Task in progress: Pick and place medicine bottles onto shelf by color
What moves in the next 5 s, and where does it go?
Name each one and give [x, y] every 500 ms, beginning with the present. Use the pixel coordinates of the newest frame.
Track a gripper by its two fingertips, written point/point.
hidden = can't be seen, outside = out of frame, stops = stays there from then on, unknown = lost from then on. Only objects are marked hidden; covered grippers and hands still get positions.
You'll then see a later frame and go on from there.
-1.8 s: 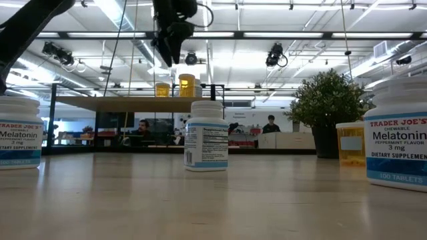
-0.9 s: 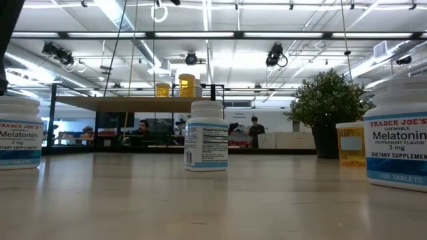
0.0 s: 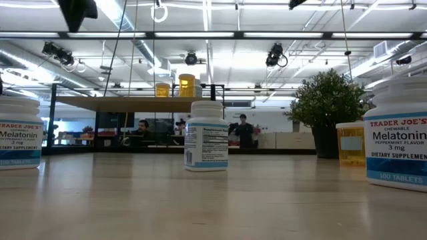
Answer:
white bottle with blue label: [206, 136] [206, 136] [206, 136] [206, 136] [206, 136] [205, 133] [188, 103] [165, 64] [154, 42] [155, 56] [148, 64]
robot's left gripper: [71, 33]/[62, 12] [75, 27]/[65, 11] [87, 21]/[90, 11] [90, 20]/[95, 9] [92, 19]/[96, 8] stops
robot's right gripper: outside/[288, 8] [228, 1]/[233, 29] [193, 38]/[201, 63] [200, 101]/[204, 111] [205, 117]/[207, 123] [205, 118]/[206, 122] [189, 80]/[193, 89] [163, 39]/[171, 51] [155, 26]/[164, 36] [158, 43]/[166, 51] [150, 53]/[158, 60]

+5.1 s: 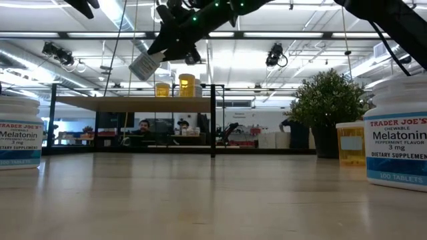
white bottle with blue label: [147, 65] [149, 70] [147, 80] [147, 80] [147, 80] [147, 80] [147, 80] [147, 80] [149, 81] stops
robot's left gripper: [93, 19]/[98, 9] [97, 16]/[103, 6] [97, 16]/[104, 5] [99, 17]/[106, 7] [120, 51]/[123, 43] [137, 65]/[138, 57] [139, 64]/[139, 63] [142, 87]/[142, 87] [148, 87]/[148, 87] [154, 86]/[154, 86] [136, 76]/[137, 75]
robot's right gripper: [150, 52]/[158, 59] [150, 51]/[159, 58] [151, 53]/[162, 60] [150, 13]/[160, 24] outside outside outside outside/[223, 3] outside/[224, 4] outside/[224, 5] [220, 1]/[229, 9]

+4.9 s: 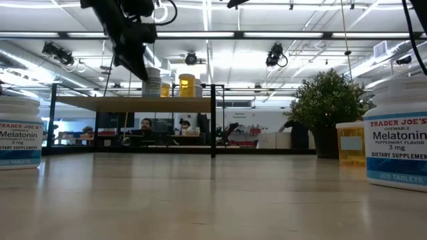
white melatonin bottle: [15, 133] [15, 133] [15, 133] [15, 133] [15, 133] [15, 133] [15, 133] [15, 133] [15, 133] [24, 126] [49, 97]
robot's left gripper: [145, 81]/[146, 80] [110, 53]/[113, 44] [57, 39]/[52, 12] [24, 44]/[29, 24] [24, 61]/[33, 46] outside [19, 112]/[21, 107] [21, 117]/[24, 112] [21, 118]/[24, 115] [32, 113]/[34, 109] [57, 88]/[57, 83]
robot's right gripper: [220, 1]/[228, 8] [244, 24]/[254, 29] [250, 11]/[260, 20] outside/[257, 7] outside/[256, 2] outside/[256, 2] outside/[256, 5] stops

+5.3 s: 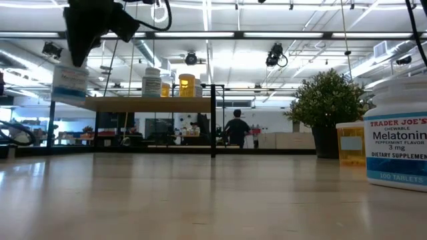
white melatonin bottle: [71, 78] [91, 75] [106, 75] [98, 80] [92, 81] stops
robot's left gripper: [76, 71]/[77, 66] [117, 56]/[119, 52] [106, 70]/[107, 68] [97, 74]/[100, 73] [89, 74]/[97, 75] [87, 74]/[100, 75] [101, 61]/[116, 60] [146, 37]/[158, 25] [177, 18]/outside [184, 22]/outside [214, 5]/outside
robot's right gripper: outside/[260, 3] outside outside/[263, 0] outside/[263, 1] outside/[262, 1] outside/[262, 1] outside/[262, 2] outside/[263, 5] [286, 7]/[285, 22] [415, 29]/[375, 53] outside

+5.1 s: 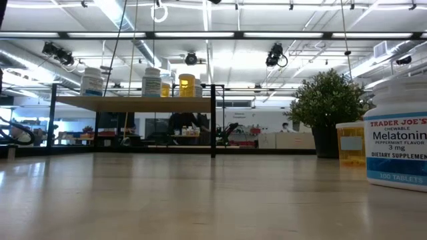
robot's left gripper: [218, 1]/outside outside outside outside [348, 0]/outside [390, 64]/outside [383, 98]/outside [388, 112]/outside [392, 112]/outside [409, 95]/outside [405, 101]/outside

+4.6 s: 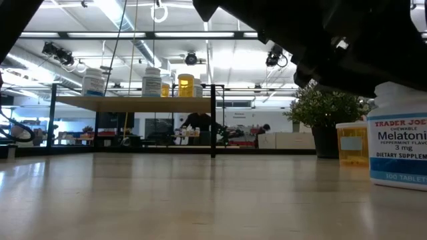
white melatonin bottle: [409, 134] [400, 134] [307, 99] [261, 73] [215, 46] [171, 27] [144, 44] [139, 69] [138, 82] [136, 90] [135, 91]
robot's left gripper: [408, 97]/outside [395, 104]/outside [314, 77]/[326, 66] [263, 24]/[271, 9] [214, 13]/[219, 4] [175, 20]/[181, 15] [147, 38]/[154, 37] [140, 62]/[148, 61] [141, 79]/[150, 78] [136, 85]/[146, 86] [133, 86]/[143, 87]

